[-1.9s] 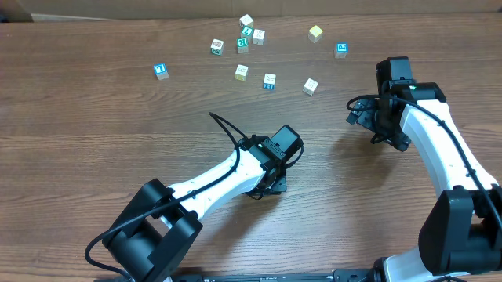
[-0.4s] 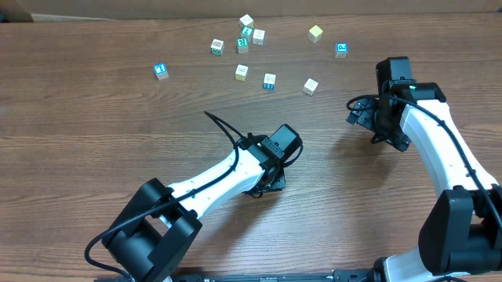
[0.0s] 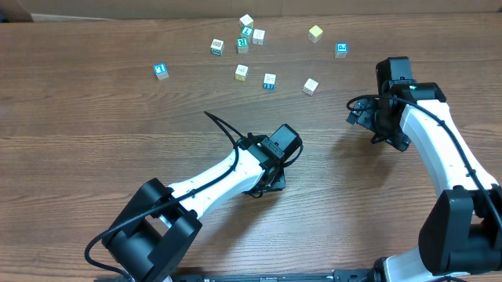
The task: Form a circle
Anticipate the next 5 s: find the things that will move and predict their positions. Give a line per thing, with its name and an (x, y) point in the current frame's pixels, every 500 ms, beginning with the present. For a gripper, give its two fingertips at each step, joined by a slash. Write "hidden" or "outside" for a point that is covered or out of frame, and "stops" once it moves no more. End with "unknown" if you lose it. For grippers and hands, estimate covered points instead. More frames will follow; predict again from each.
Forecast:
robot's left gripper: (256, 185)/(271, 183) (255, 185)/(272, 183) (256, 185)/(271, 183) (257, 186)/(269, 184) (258, 186)/(268, 185) (254, 186)/(271, 184) (255, 187)/(269, 186) (257, 187)/(268, 186) (257, 186)/(269, 185) (249, 191)/(270, 189) (254, 161)/(263, 159)

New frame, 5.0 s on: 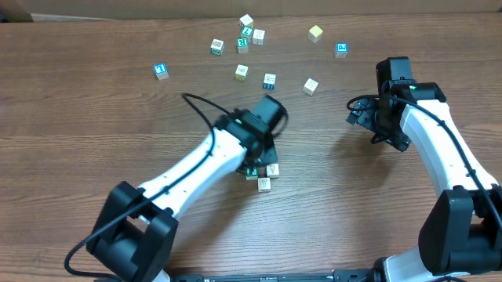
robot's left gripper: (254, 161)/(263, 159) (253, 124)/(253, 124) (254, 121)/(254, 121) (256, 135)/(256, 135) (261, 139)/(262, 139) stops

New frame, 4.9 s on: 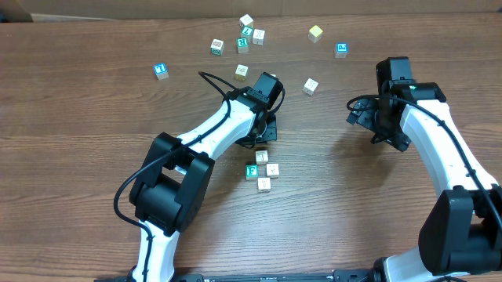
robot's left gripper: (260, 138)/(261, 138) (260, 139)/(261, 138) (260, 139)/(260, 139) (260, 141)/(260, 141) (260, 143)/(260, 143) (259, 145)/(259, 145) (259, 147)/(259, 147) (259, 147)/(259, 147) (259, 148)/(259, 148) (259, 149)/(259, 149) (253, 144)/(253, 144)

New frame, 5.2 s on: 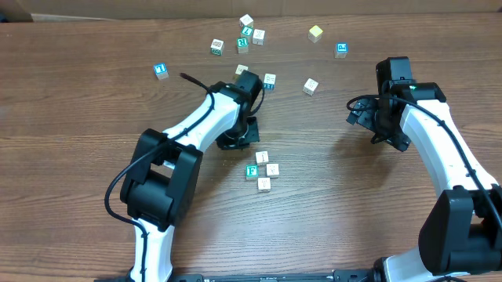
robot's left gripper: (242, 147)/(242, 147) (222, 167)/(223, 167) (229, 175)/(229, 175) (233, 183)/(233, 183) (241, 184)/(241, 184) (242, 184)/(242, 183) (244, 182)/(244, 182) (245, 181)/(245, 181) (231, 177)/(231, 177) (199, 170)/(211, 165) (186, 173)/(218, 159)

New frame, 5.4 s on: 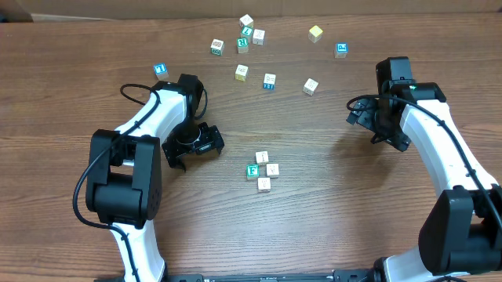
robot's left gripper: (184, 167)/(216, 153) (184, 167)/(216, 153) (184, 167)/(216, 153) (184, 167)/(216, 153) (184, 167)/(216, 152) (183, 160)/(215, 146) (180, 143)/(213, 127) (171, 131)/(206, 115) (157, 139)/(196, 125) (166, 127)/(202, 115) (179, 125)/(212, 120)

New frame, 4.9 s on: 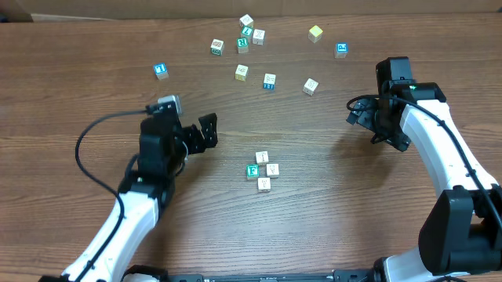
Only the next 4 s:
robot's left gripper: (178, 123)/(212, 117) (178, 141)/(211, 139) (173, 160)/(206, 159) (169, 164)/(202, 162) (160, 173)/(194, 170) (152, 165)/(192, 169) (145, 163)/(187, 169) (135, 164)/(178, 167) (135, 164)/(178, 167)

